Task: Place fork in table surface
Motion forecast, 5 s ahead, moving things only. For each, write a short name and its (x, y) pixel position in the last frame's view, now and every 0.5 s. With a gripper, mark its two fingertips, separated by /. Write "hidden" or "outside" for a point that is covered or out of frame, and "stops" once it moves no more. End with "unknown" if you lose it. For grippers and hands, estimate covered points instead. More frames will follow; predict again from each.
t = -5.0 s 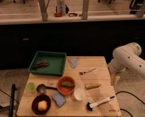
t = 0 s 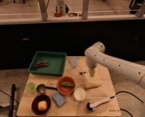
robot's right gripper: (91, 77)/(87, 64) (90, 77)/(85, 64) (90, 76)/(85, 64) (91, 77)/(85, 64) (92, 76)/(86, 64) (93, 76)/(86, 65) (94, 77)/(87, 65) (95, 77)/(87, 66) (96, 77)/(88, 66) stops

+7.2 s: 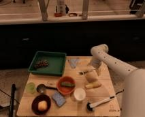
metal fork: (88, 72) (88, 72) (88, 72) (88, 72) (89, 73) (89, 73) (89, 72) (88, 70) (89, 70) (90, 73) (90, 75)
robot's right gripper: (98, 76)/(88, 67) (97, 76)/(88, 67) (95, 77)/(86, 67) (92, 77)/(87, 71) (90, 74)/(89, 73) (89, 74)/(89, 74) (89, 73)/(89, 73) (88, 70)/(88, 69) (89, 71)/(88, 71) (90, 73)/(90, 73) (91, 75)/(90, 75)

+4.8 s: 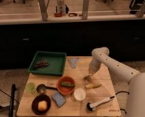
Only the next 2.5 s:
metal fork: (90, 75) (90, 74) (90, 70) (90, 66) (90, 65) (92, 65)
robot's right gripper: (91, 75)/(90, 75) (91, 74)/(90, 74) (91, 70)/(90, 69) (91, 66)/(90, 66) (92, 66)/(91, 65) (94, 65)/(93, 65)

